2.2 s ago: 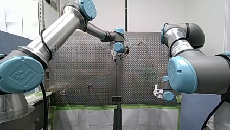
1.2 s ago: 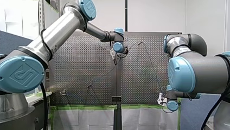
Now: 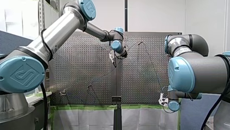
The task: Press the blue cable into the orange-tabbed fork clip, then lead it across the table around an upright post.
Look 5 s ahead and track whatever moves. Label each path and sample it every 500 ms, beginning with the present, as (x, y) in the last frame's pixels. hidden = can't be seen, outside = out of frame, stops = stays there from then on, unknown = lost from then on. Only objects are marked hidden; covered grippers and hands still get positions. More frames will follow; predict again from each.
robot's left gripper: (125, 55) (124, 54) (123, 55) (125, 49) (127, 36) (134, 34) (137, 34) (137, 39) (136, 39) (135, 40) (131, 34)

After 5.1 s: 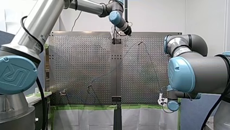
robot's left gripper: (130, 32) (126, 25) (121, 18) (117, 15) (117, 23) (114, 31) (112, 37) (110, 46) (106, 61) (101, 68) (98, 71)

